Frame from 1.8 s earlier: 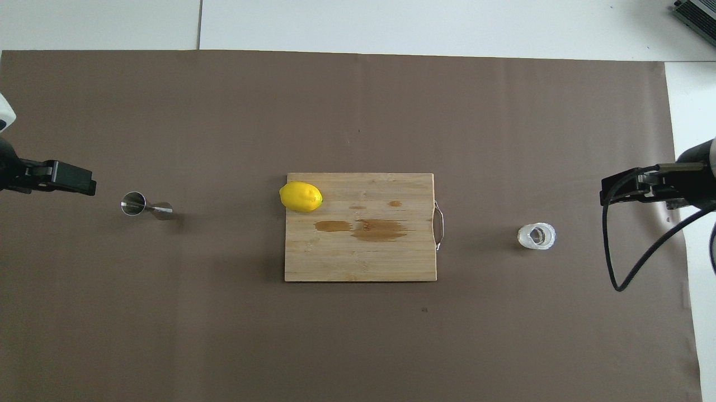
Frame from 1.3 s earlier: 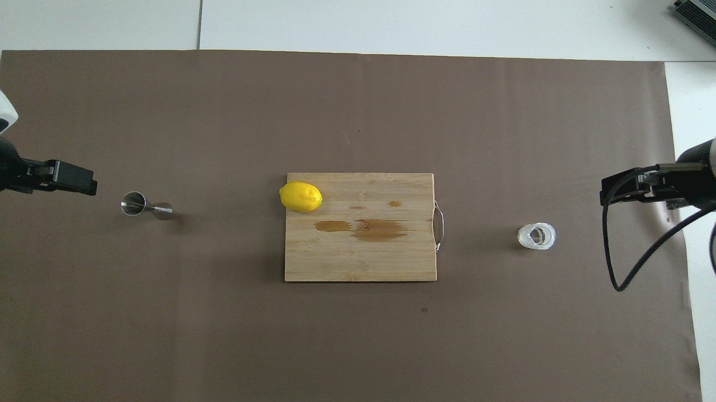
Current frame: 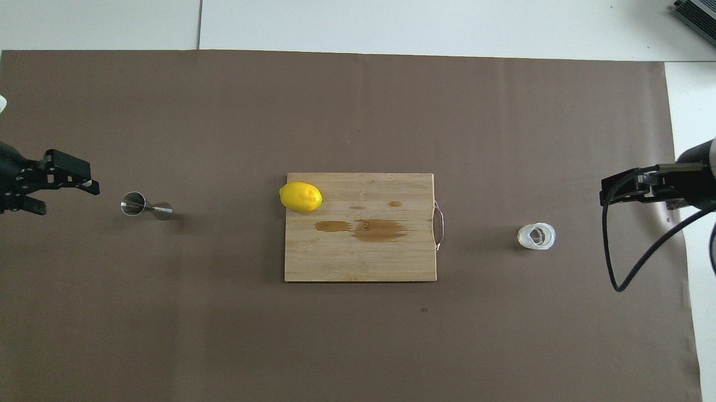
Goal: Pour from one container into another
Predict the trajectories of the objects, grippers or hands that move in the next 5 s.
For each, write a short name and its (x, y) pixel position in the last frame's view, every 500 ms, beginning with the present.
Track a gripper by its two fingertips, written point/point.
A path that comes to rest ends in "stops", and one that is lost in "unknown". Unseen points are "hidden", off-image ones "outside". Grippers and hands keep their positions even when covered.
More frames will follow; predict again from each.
robot's left gripper: (93, 188)/(42, 207) (107, 180)/(74, 214) (109, 176)/(89, 216) (120, 177)/(103, 217) (129, 182)/(113, 222) (137, 176)/(123, 216) (144, 173)/(130, 214) (145, 177)/(130, 217) (145, 182)/(130, 223) (146, 185)/(129, 226) (147, 190)/(133, 225)

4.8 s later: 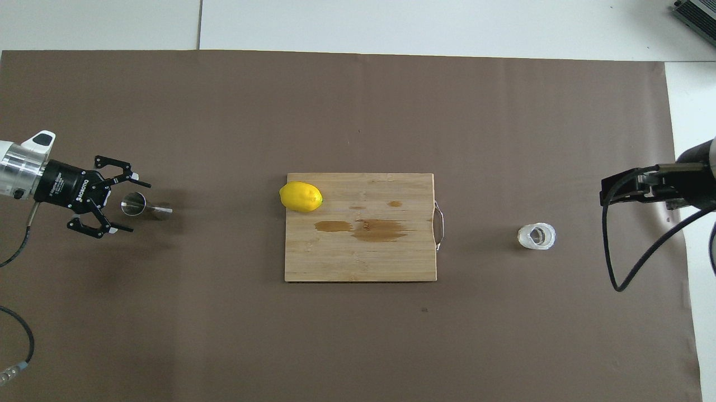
steel jigger: (144, 207) (144, 207) (144, 207) (143, 208) (143, 208) (141, 207) (135, 205) (138, 205) (148, 202) (176, 192) (240, 183)
robot's left gripper: (146, 187)/(131, 226) (148, 192)/(135, 224) (148, 194)/(137, 222) (148, 197)/(139, 221) (148, 197)/(139, 220) (147, 200)/(141, 217) (148, 200)/(142, 216) (153, 199)/(147, 214) (166, 193)/(160, 209) (199, 184)/(193, 200) (263, 172)/(259, 188)

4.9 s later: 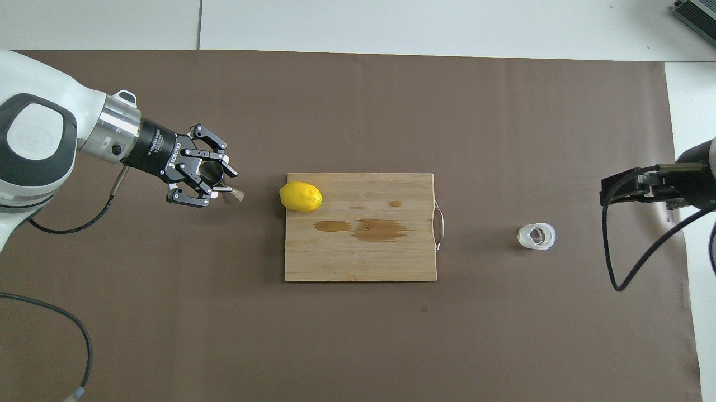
steel jigger: (218, 182) (300, 185) (355, 194) (374, 199) (379, 204) (383, 210) stops
robot's left gripper: (241, 173)/(237, 189) (317, 177)/(314, 193) (368, 189)/(366, 206) (384, 194)/(382, 209) (389, 195)/(388, 211) (393, 196)/(391, 220) (391, 185)/(388, 226) (385, 190)/(378, 232) (335, 175)/(323, 218) (262, 148)/(242, 192) (189, 154)/(154, 194)
robot's right gripper: (666, 201)/(604, 198) (666, 201)/(604, 198) (666, 201)/(604, 198) (666, 202)/(604, 198) (665, 210)/(603, 207) (659, 203)/(597, 201) (660, 205)/(599, 202) (663, 205)/(601, 202) (662, 206)/(600, 203) (645, 204)/(590, 216) (626, 199)/(588, 232)

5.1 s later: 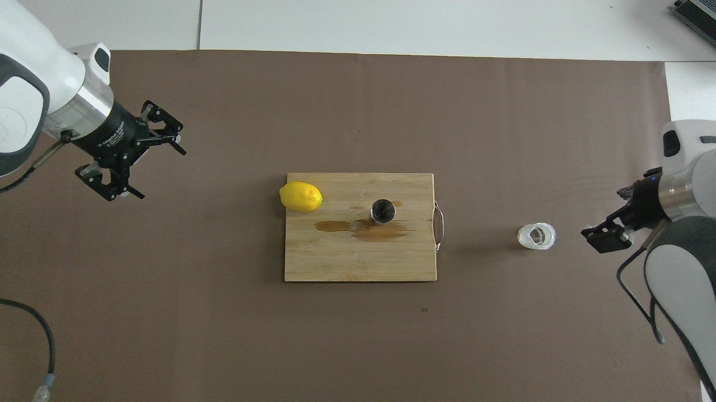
small clear glass: (536, 236) (536, 236) (536, 236) (536, 236) (536, 236) (536, 236) (535, 237) (533, 235) (525, 219) (499, 205) (465, 203)
robot's left gripper: (178, 152)/(141, 192) (130, 150)/(86, 185) (116, 154)/(65, 177) (88, 158)/(32, 166) (97, 168)/(35, 172) (87, 181)/(24, 180) (69, 181)/(2, 178) (79, 179)/(15, 177) stops
robot's right gripper: (621, 196)/(587, 232) (586, 201)/(576, 244) (558, 207)/(560, 248) (545, 219)/(549, 258) (531, 224)/(535, 261) (528, 224)/(531, 261) (524, 227)/(527, 258) (520, 228)/(522, 249) (516, 208)/(516, 231) (487, 195)/(485, 219) (459, 190)/(456, 214)

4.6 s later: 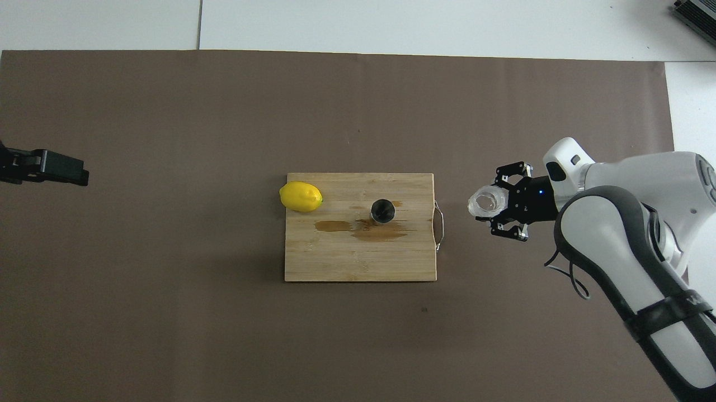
small clear glass: (488, 202) (456, 203) (426, 203) hidden hidden (411, 199) stops
robot's right gripper: (479, 193)/(478, 217) (452, 190)/(449, 215) (431, 192)/(429, 218) (417, 200)/(418, 225) (412, 193)/(416, 219) (409, 187)/(414, 212) (409, 185)/(416, 209) (404, 183)/(413, 207) (407, 181)/(417, 204) stops

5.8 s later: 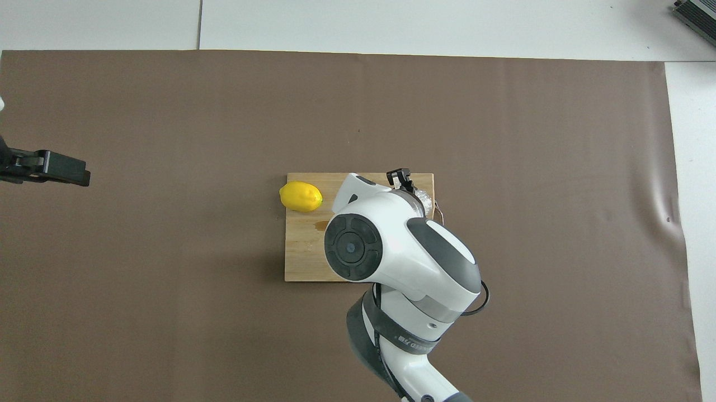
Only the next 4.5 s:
small clear glass: (418, 203) hidden (430, 200) (475, 188) (505, 206) (520, 212) (527, 215) stops
robot's right gripper: (412, 189)/(419, 214) (418, 190)/(423, 216) (434, 187)/(437, 213) (474, 178)/(476, 203) (497, 198)/(499, 220) (510, 203)/(513, 224) (519, 204)/(522, 227) (534, 184)/(537, 223) (580, 161)/(572, 206) (598, 159)/(563, 194)

